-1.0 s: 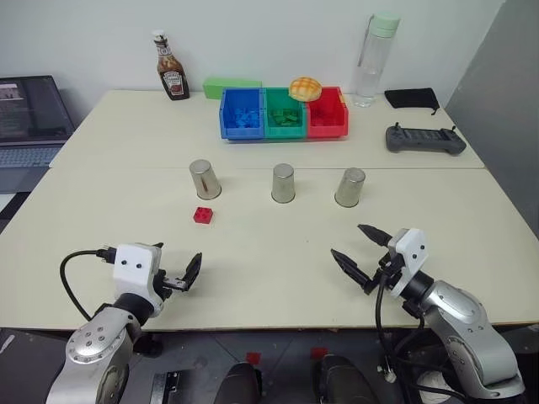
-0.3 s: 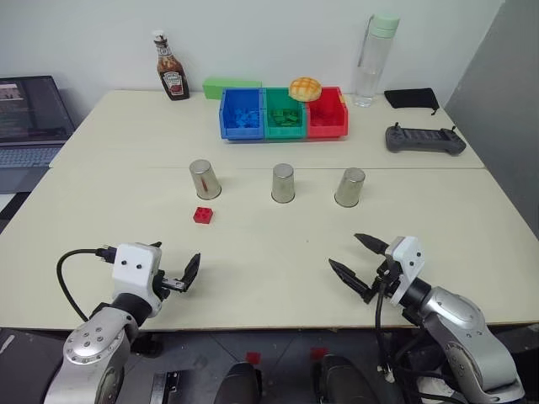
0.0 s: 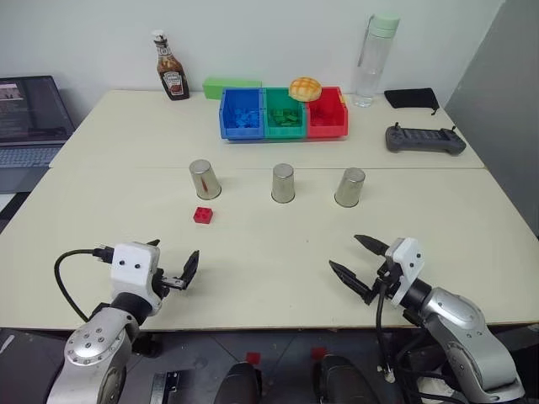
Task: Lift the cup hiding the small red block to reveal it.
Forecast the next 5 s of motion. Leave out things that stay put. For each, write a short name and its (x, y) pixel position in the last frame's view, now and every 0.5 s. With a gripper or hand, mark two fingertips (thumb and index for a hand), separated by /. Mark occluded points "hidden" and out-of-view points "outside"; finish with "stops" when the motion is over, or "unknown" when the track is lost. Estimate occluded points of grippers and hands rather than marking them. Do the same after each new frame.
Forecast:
metal cup: (205, 179) (205, 179) (205, 179) (205, 179) (199, 206) (198, 204) (224, 189) (267, 175) (278, 185) (283, 189) (283, 189)
metal cup: (283, 183) (283, 183) (283, 183) (283, 183) (283, 183) (284, 183) (261, 193) (222, 202) (211, 192) (207, 188) (207, 188)
left gripper: (160, 240)/(199, 250) (168, 233)/(206, 246) (177, 231)/(213, 246) (178, 232)/(213, 247) (177, 234)/(213, 250) (176, 236)/(212, 251) (176, 237)/(211, 252) (176, 237)/(211, 252) (177, 237)/(212, 252) (180, 236)/(214, 252) (188, 233)/(220, 252)
right gripper: (328, 260)/(354, 235) (332, 263)/(356, 238) (338, 252)/(365, 230) (337, 252)/(365, 229) (338, 254)/(365, 231) (337, 255)/(365, 232) (337, 256)/(365, 233) (336, 256)/(364, 233) (335, 257)/(363, 234) (335, 253)/(363, 231) (327, 240)/(355, 219)
hand on the left: outside outside (261, 123)/(246, 122) (227, 141)/(190, 120) (205, 210)/(176, 207) (205, 212)/(182, 208) (231, 198)/(210, 193) (270, 181)/(251, 175) outside outside outside
hand on the right: outside outside outside outside outside (381, 183)/(365, 174) (260, 179)/(242, 176) (286, 169)/(270, 169) (438, 111)/(425, 124) outside outside

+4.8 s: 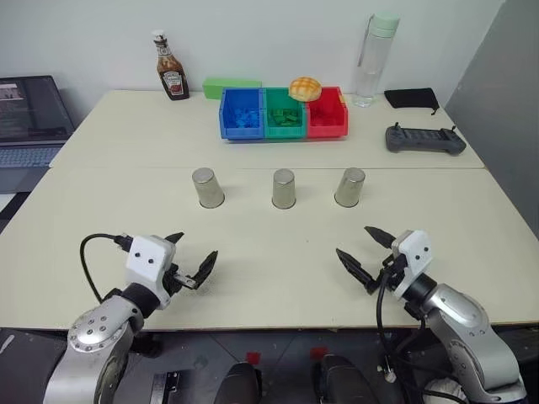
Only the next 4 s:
metal cup: (283, 189) (283, 189) (283, 189) (281, 189) (279, 189) (281, 173) (299, 164) (314, 193) (315, 195)
left gripper: (184, 233)/(217, 251) (193, 233)/(224, 254) (202, 233)/(231, 257) (209, 232)/(237, 259) (210, 232)/(237, 259) (211, 231)/(237, 258) (211, 229)/(237, 256) (210, 225)/(237, 252) (206, 224)/(234, 250)
right gripper: (335, 248)/(364, 227) (314, 227)/(341, 208) (292, 206)/(318, 188) (273, 187)/(296, 172) (269, 184)/(290, 172) (271, 165)/(292, 157) (289, 155)/(312, 149) (304, 183)/(326, 175) (307, 176)/(336, 165)

